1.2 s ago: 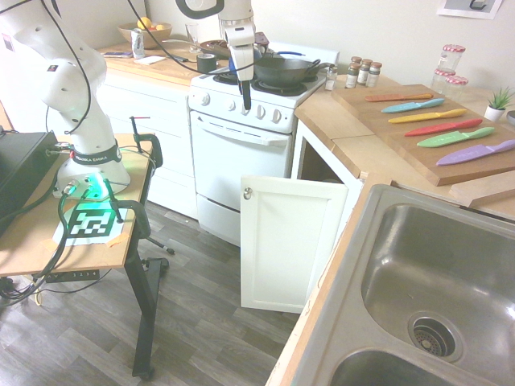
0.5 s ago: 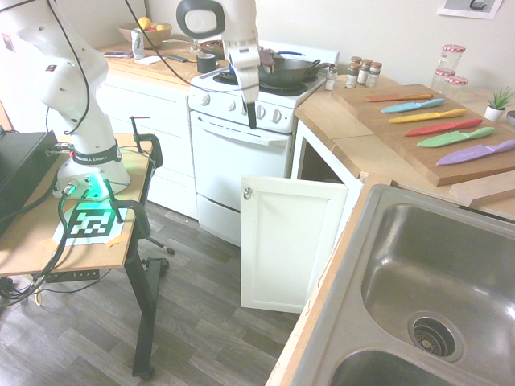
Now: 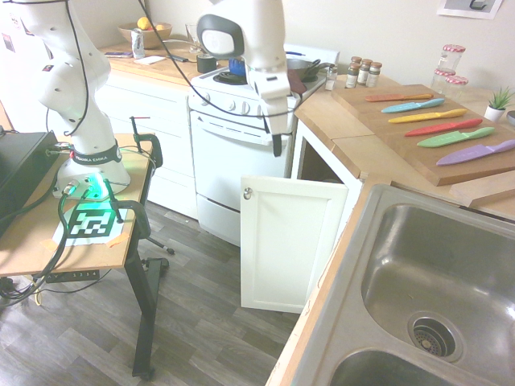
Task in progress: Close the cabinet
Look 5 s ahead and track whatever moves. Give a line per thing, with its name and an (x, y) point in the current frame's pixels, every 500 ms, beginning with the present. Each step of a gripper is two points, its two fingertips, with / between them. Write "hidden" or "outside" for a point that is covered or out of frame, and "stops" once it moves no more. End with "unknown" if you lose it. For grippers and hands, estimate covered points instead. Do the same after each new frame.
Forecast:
white cabinet door: (288, 246) (288, 246) (288, 246) (288, 246) (288, 246) (288, 246) (288, 246) (288, 246) (289, 244) (294, 236) (301, 230)
gripper: (277, 152)/(270, 134) (283, 188)/(277, 168) (281, 207)/(275, 187) (281, 214)/(275, 194) (283, 211)/(276, 192) (282, 209)/(277, 196) (281, 204)/(278, 197) (279, 198)/(279, 198) (279, 190)/(279, 190) (271, 176)/(271, 176) (273, 156)/(273, 156)

